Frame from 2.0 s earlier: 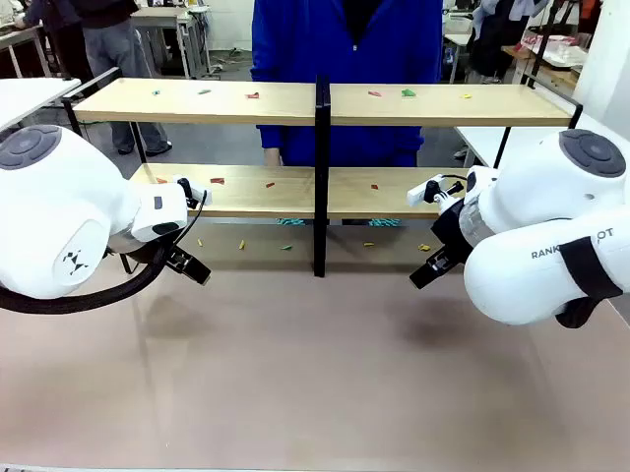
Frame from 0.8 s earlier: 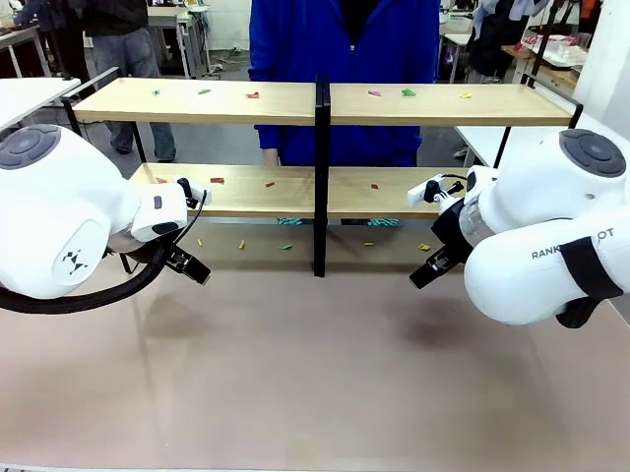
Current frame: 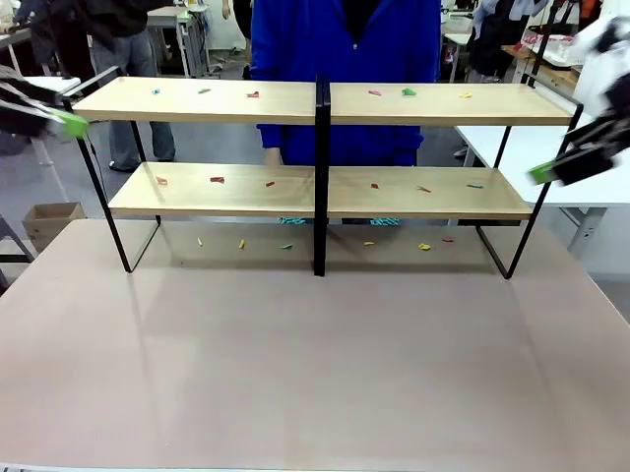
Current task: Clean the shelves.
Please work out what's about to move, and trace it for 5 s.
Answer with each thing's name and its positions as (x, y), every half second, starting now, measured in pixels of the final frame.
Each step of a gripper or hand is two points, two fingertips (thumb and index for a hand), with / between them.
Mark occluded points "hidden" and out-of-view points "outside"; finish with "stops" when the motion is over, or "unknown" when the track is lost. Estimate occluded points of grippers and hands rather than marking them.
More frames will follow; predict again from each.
turquoise microfiber duster: (292, 221) (292, 221) (309, 126) (326, 31) (302, 4) (294, 4) (291, 7) (277, 7) (261, 7) (251, 11) (251, 15)
hand on the left: (283, 195)/(277, 206) (283, 193)/(277, 205) (297, 105)/(301, 119) (310, 18)/(325, 33) (285, 0)/(280, 3) (284, 0)/(266, 0) (292, 2)/(274, 0) (295, 3)/(276, 2) (296, 3)/(276, 6) (297, 5)/(276, 10) (297, 6)/(276, 12)
robot's left gripper: (65, 121)/(43, 91) outside outside outside outside outside outside outside outside (120, 9)/(119, 50) outside/(137, 52)
robot's right gripper: (574, 143)/(540, 174) outside outside outside outside outside/(595, 101) (621, 77)/(578, 94) stops

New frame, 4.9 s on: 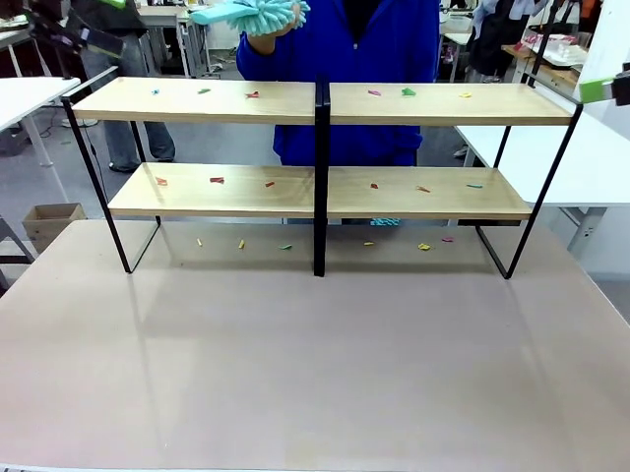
turquoise microfiber duster: (251, 15) (252, 16) (252, 16) (253, 16) (255, 11) (256, 7) hidden hidden hidden hidden (20, 5)
turquoise microfiber duster: (384, 222) (384, 222) (384, 222) (384, 222) (385, 222) (394, 222) (396, 222) (396, 222) (391, 222) (368, 222) (344, 221)
hand on the left: (297, 6)/(276, 12) (297, 7)/(276, 13) (297, 7)/(276, 13) (297, 7)/(276, 13) (300, 5)/(277, 10) (313, 36)/(279, 33) (309, 97)/(282, 96) (301, 163)/(285, 167) (296, 214)/(289, 221) (305, 201)/(297, 208) (313, 188)/(306, 196)
robot's left gripper: (126, 5)/(125, 50) outside/(206, 40) outside/(220, 42) (242, 5)/(238, 28) (241, 6)/(239, 17) (242, 5)/(241, 13) outside outside outside outside outside

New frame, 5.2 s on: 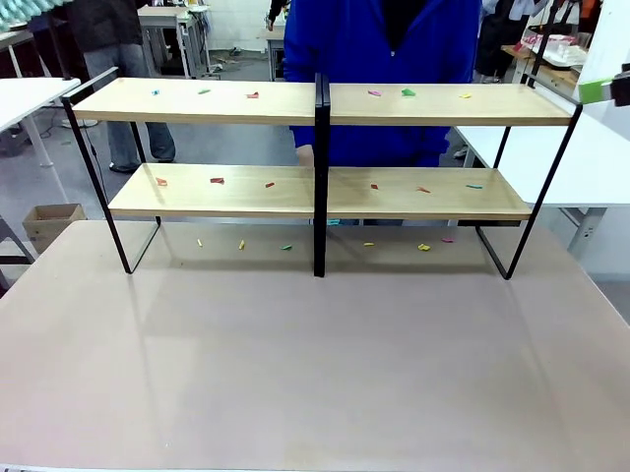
turquoise microfiber duster: (20, 5) (69, 126) (103, 221) (107, 223) (110, 224) (114, 226) (117, 227) (121, 229) (124, 231) (128, 232) (153, 218)
turquoise microfiber duster: (335, 221) (343, 192) (297, 146) (287, 149) (277, 153) (267, 157) (257, 161) (247, 164) (237, 168) (226, 172) (211, 184)
hand on the left: (317, 183)/(309, 191) (316, 147)/(310, 154) (274, 88)/(264, 93) (267, 98)/(260, 103) (260, 108)/(256, 113) (254, 118)/(252, 123) (247, 128)/(248, 133) (241, 138)/(244, 143) (234, 147)/(240, 152) (227, 157)/(236, 162) (224, 152)/(231, 159)
hand on the right: outside (415, 191)/(422, 202) (408, 190)/(414, 201) (407, 189)/(414, 200) (406, 189)/(413, 200) stops
robot's left gripper: outside outside outside (49, 250)/(49, 249) (107, 228)/(103, 228) outside outside outside outside (7, 253)/(9, 254) (96, 231)/(92, 233)

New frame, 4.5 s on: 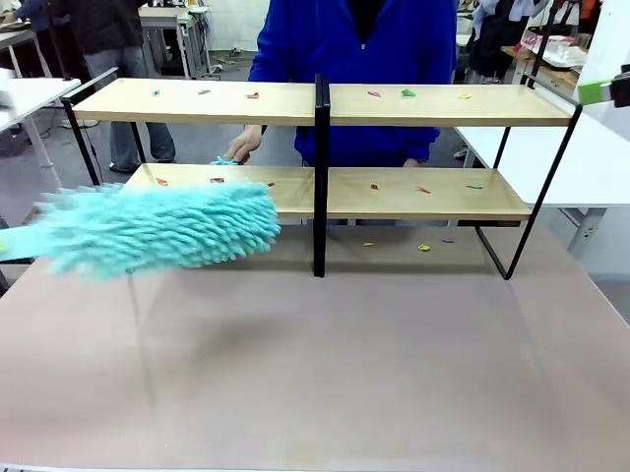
turquoise microfiber duster: (128, 232) (153, 218) (177, 203) (198, 193) (204, 197) (210, 201) (139, 198) (97, 192) (106, 190) (124, 198) (84, 150)
turquoise microfiber duster: (226, 172) (211, 184) (195, 197) (191, 208) (233, 213) (275, 219) hidden hidden hidden (308, 222) (331, 220)
orange paper scrap: (161, 181) (161, 181) (161, 181) (161, 181) hidden hidden hidden hidden (96, 256) (96, 256) hidden
red paper scrap: (217, 180) hidden hidden hidden hidden hidden hidden hidden (103, 248) (103, 248) hidden
red paper scrap: (270, 184) hidden hidden hidden hidden hidden hidden hidden (132, 245) (132, 245) hidden
hand on the left: (227, 157)/(236, 162) (224, 152)/(231, 159) (221, 148)/(226, 156) (223, 148)/(226, 158) (247, 173)/(246, 182) (271, 197)/(265, 207) (278, 209)/(271, 218) (282, 213)/(276, 223) (290, 208)/(283, 219) (303, 197)/(296, 208) (313, 188)/(305, 198)
hand on the right: (402, 187)/(408, 198) (402, 186)/(409, 197) (403, 186)/(410, 197) (404, 186)/(411, 197) outside outside (396, 220)/(404, 225) (398, 220)/(405, 225) (402, 212)/(409, 218) (409, 193)/(415, 204) (417, 189)/(424, 200)
robot's left gripper: (7, 253)/(9, 254) (96, 231)/(92, 233) (114, 207)/(111, 209) (172, 220)/(167, 222) (199, 226)/(194, 228) (195, 229)/(190, 230) (120, 227)/(113, 228) (70, 217)/(62, 218) (91, 215)/(84, 217) (87, 223)/(82, 225) outside

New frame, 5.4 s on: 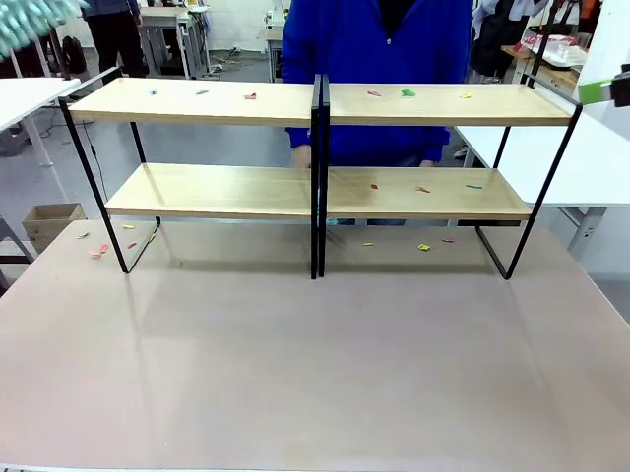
turquoise microfiber duster: (25, 18) (12, 10) (10, 8) (10, 8) (84, 64) (128, 197) (178, 293) (209, 320) (266, 318) (340, 297) (363, 289)
turquoise microfiber duster: (333, 218) (351, 125) (349, 139) (411, 152) (457, 157) (494, 158) (438, 148) (340, 198) hidden hidden (325, 157)
orange paper scrap: (423, 189) (423, 189) (423, 189) hidden hidden (528, 250) stops
blue paper scrap: (474, 186) (474, 186) (474, 186) (474, 186) hidden (517, 246) stops
hand on the left: (312, 180)/(304, 190) (321, 93)/(313, 103) (351, 84)/(343, 94) (404, 106)/(396, 116) (432, 120)/(424, 131) (453, 124)/(445, 134) (404, 120)/(397, 130) (333, 169)/(326, 180) (297, 192)/(289, 202) (282, 197)/(276, 206) (299, 155)/(293, 164)
hand on the right: (415, 189)/(422, 200) (415, 190)/(422, 200) (416, 189)/(423, 200) outside outside (440, 191)/(447, 202) (442, 193)/(449, 204) outside outside outside outside
robot's left gripper: outside outside outside outside outside outside (30, 318)/(36, 318) (147, 344)/(145, 344) (209, 320)/(205, 322) (323, 320)/(316, 322) (367, 305)/(359, 307)

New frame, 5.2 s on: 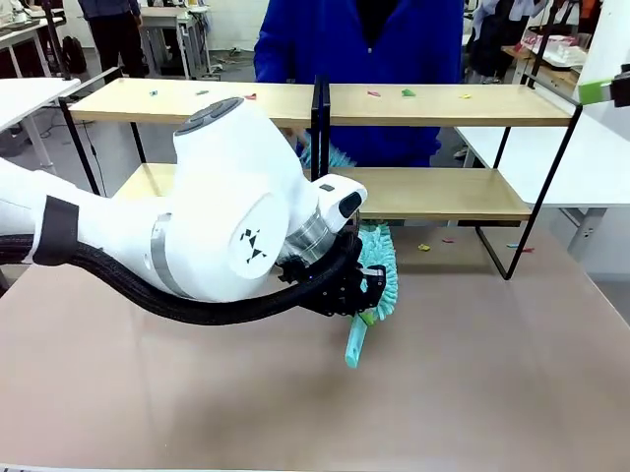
turquoise microfiber duster: (372, 285) (368, 283) (348, 281) (354, 275) (376, 275) (396, 272) (419, 270) (444, 272) (450, 275) (447, 274) (443, 272)
turquoise microfiber duster: (325, 157) (385, 28) (360, 54) (416, 64) (488, 64) (490, 49) (492, 37) hidden hidden hidden (335, 36)
pink paper scrap: (374, 93) (374, 93) (374, 93) hidden hidden hidden (540, 240) stops
yellow paper scrap: (424, 247) (424, 247) (424, 247) (424, 247) (424, 247) hidden hidden hidden hidden hidden (485, 273)
hand on the left: (306, 139)/(300, 147) (347, 25)/(341, 36) (363, 18)/(353, 31) (404, 29)/(394, 44) (450, 41)/(444, 55) (439, 50)/(428, 64) (401, 90)/(389, 103) outside outside outside (285, 35)/(277, 49)
robot's left gripper: (370, 318)/(363, 319) (368, 319)/(360, 320) (348, 310)/(341, 311) (358, 300)/(351, 301) (385, 307)/(378, 308) (402, 294)/(396, 295) (422, 299)/(416, 299) (440, 307)/(434, 306) (425, 302)/(420, 301) (405, 315)/(401, 312) (412, 299)/(406, 297)

